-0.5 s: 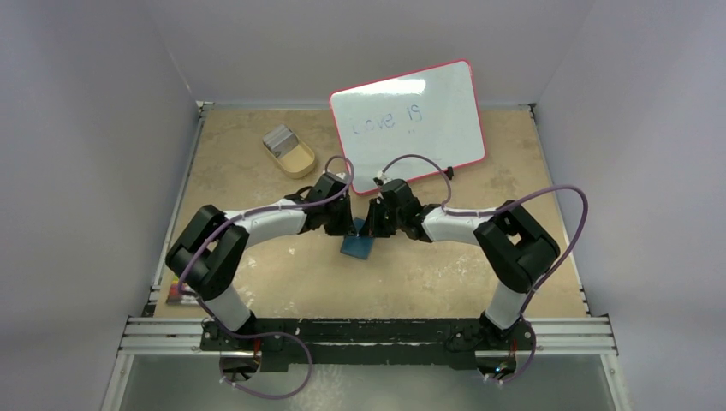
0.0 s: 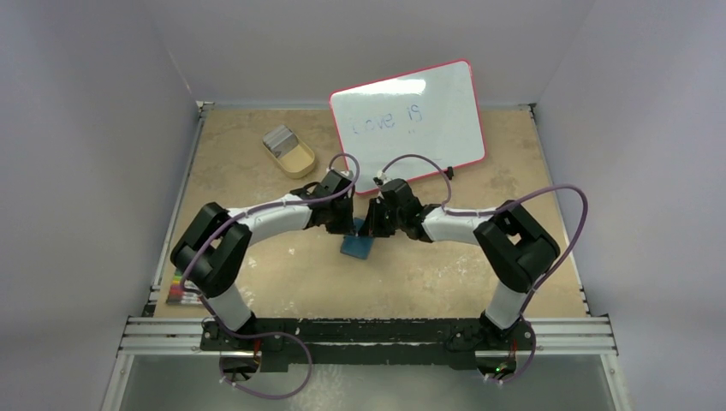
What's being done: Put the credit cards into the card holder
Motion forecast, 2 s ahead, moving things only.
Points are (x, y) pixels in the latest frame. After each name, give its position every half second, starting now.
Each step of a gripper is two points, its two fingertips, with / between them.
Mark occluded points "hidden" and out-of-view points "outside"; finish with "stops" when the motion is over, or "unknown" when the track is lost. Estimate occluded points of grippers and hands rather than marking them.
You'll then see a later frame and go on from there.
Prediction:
robot's left gripper: (353, 231)/(354, 231) (332, 193)/(347, 192) (265, 175)/(292, 169) (266, 190)/(294, 184) (268, 191)/(296, 185)
robot's right gripper: (359, 233)/(359, 233) (363, 201)/(388, 198) (396, 188)/(425, 188) stops

